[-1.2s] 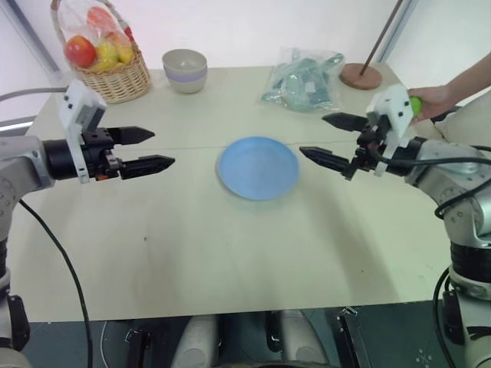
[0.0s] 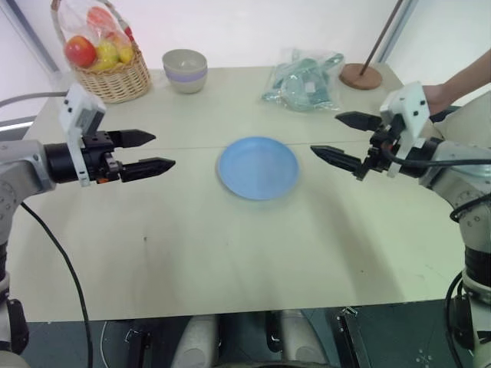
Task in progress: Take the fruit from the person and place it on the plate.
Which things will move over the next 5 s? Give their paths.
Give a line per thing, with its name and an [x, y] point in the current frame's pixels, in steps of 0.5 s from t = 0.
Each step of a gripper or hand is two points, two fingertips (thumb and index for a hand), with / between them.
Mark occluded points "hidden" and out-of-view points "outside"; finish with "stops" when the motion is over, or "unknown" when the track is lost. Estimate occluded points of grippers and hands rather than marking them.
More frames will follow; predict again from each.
green fruit: hidden [329, 67] [282, 64] [278, 70] [277, 70] [275, 69] [275, 67] [263, 102] [257, 129] [254, 150] [252, 166]
left gripper: [156, 136]/[176, 162] [157, 136]/[177, 161] [171, 108]/[196, 130] [177, 102]/[203, 124] [176, 102]/[202, 125] [173, 101]/[200, 124] [172, 100]/[199, 123] [165, 108]/[191, 132] [162, 122]/[186, 146] [162, 139]/[183, 165] [162, 153]/[180, 179]
right gripper: [335, 117]/[310, 147] [333, 118]/[309, 149] [331, 112]/[305, 141] [296, 80]/[280, 91] [277, 67]/[266, 70] [276, 71]/[265, 75] [278, 71]/[270, 75] [271, 107]/[263, 117] [267, 131]/[258, 147] [265, 148]/[254, 167] [265, 162]/[250, 183]
person's hand: [404, 94]/[399, 108] [331, 47]/[323, 65] [287, 43]/[269, 54] [283, 50]/[264, 56] [282, 49]/[263, 56] [280, 47]/[261, 55] [278, 45]/[260, 51] [373, 93]/[366, 91] [411, 113]/[409, 108] [413, 116]/[410, 110] [414, 118]/[410, 112]

